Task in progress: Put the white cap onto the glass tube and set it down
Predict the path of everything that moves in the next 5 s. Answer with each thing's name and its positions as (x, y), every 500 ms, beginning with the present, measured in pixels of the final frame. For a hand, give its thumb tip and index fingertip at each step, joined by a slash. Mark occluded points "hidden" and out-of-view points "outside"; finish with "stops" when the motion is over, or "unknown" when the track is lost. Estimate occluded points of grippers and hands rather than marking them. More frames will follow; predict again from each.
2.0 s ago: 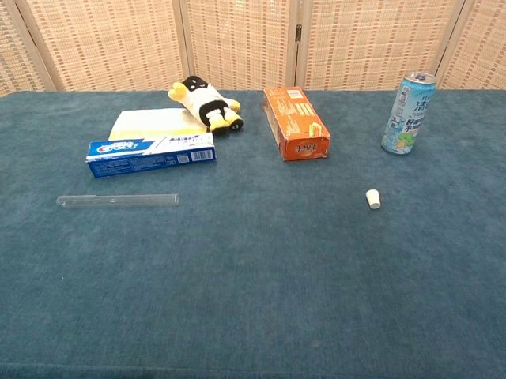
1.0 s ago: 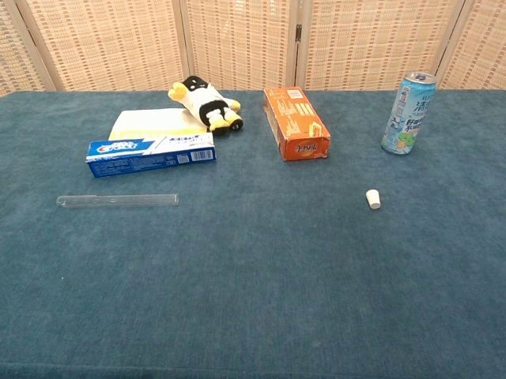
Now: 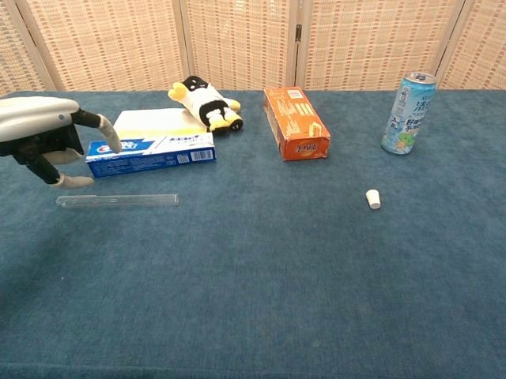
clear glass test tube: (118, 201) (118, 201) (118, 201) (115, 207) (114, 206) (115, 206) (102, 179) (94, 165) (91, 168) (91, 174) (91, 179)
left robot hand: (92, 181)/(118, 151) (122, 193)/(140, 173) (123, 208)/(138, 193) (124, 215)/(135, 201) (122, 213)/(130, 201) (123, 212)/(130, 202) (107, 185)/(115, 172) (98, 170)/(105, 157) (93, 173)/(101, 160) (93, 180)/(102, 166) (93, 184)/(102, 170)
right robot hand: outside outside outside outside outside outside outside (504, 107)/(483, 98) (442, 135)/(409, 144) (401, 166)/(372, 182) (397, 176)/(368, 192)

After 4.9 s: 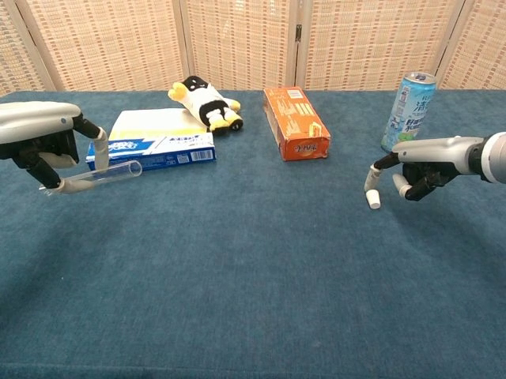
clear glass test tube: (91, 178) (92, 180) (89, 178) (90, 180) (88, 184) (88, 189) (88, 194) (88, 196) (88, 197) (92, 187) (119, 164)
small white cap: (373, 199) (378, 204) (385, 207) (385, 207) (385, 207) (385, 207) (385, 207) (385, 207) (385, 207) (381, 191) (351, 120)
left robot hand: (93, 184)/(102, 170) (92, 186)/(102, 172) (90, 184)/(100, 170) (90, 186)/(99, 172) (88, 190)/(98, 176) (88, 196)/(97, 181) (87, 200)/(97, 186) (88, 202)/(97, 188) (89, 203)/(98, 189) (92, 192)/(102, 179) (118, 169)/(127, 156)
right robot hand: (395, 175)/(368, 191) (402, 179)/(372, 196) (422, 168)/(389, 178) (426, 160)/(393, 127) (423, 185)/(389, 143) (409, 200)/(387, 171) (396, 210)/(383, 193) (389, 212)/(378, 198) (388, 211)/(380, 200) (384, 195)/(378, 184) (355, 123)/(350, 110)

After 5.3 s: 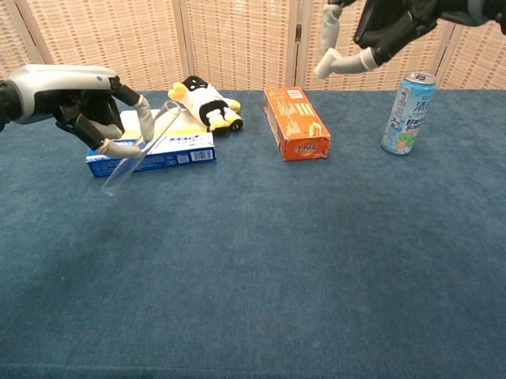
clear glass test tube: (142, 148) (170, 137) (185, 137) (189, 140) (190, 144) (191, 149) (193, 152) stops
small white cap: (327, 63) (258, 48) (237, 58) (234, 67) (233, 74) (232, 78) (231, 82) (233, 86) (232, 89) (230, 94) (231, 98)
left robot hand: (140, 152)/(149, 141) (168, 141)/(176, 129) (183, 141)/(191, 130) (187, 144)/(195, 133) (189, 147)/(197, 136) (191, 152)/(198, 141) (192, 156)/(200, 144) stops
right robot hand: (331, 66)/(327, 51) (262, 50)/(259, 36) (242, 61)/(238, 46) (238, 70)/(234, 55) (238, 76)/(234, 61) (237, 81)/(232, 67) (236, 84)/(230, 70) (237, 89)/(231, 74) (236, 90)/(231, 76) (233, 96)/(228, 81) (233, 102)/(227, 87)

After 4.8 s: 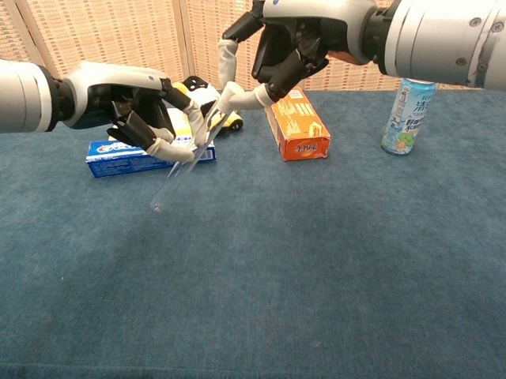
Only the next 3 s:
clear glass test tube: (193, 156) (192, 156) (167, 155) (146, 173) (135, 188) (142, 190) (143, 189)
small white cap: (229, 98) (235, 98) (221, 126) (202, 171) (194, 199) (198, 197) (198, 197)
left robot hand: (193, 156)/(201, 144) (194, 156)/(202, 144) (170, 158)/(178, 146) (153, 179)/(161, 168) (142, 194)/(152, 182) (115, 179)/(134, 158) (33, 132)/(52, 103)
right robot hand: (232, 101)/(226, 86) (235, 103)/(230, 89) (259, 114)/(231, 67) (356, 108)/(326, 59) (424, 110)/(393, 63) (460, 117)/(428, 69) outside

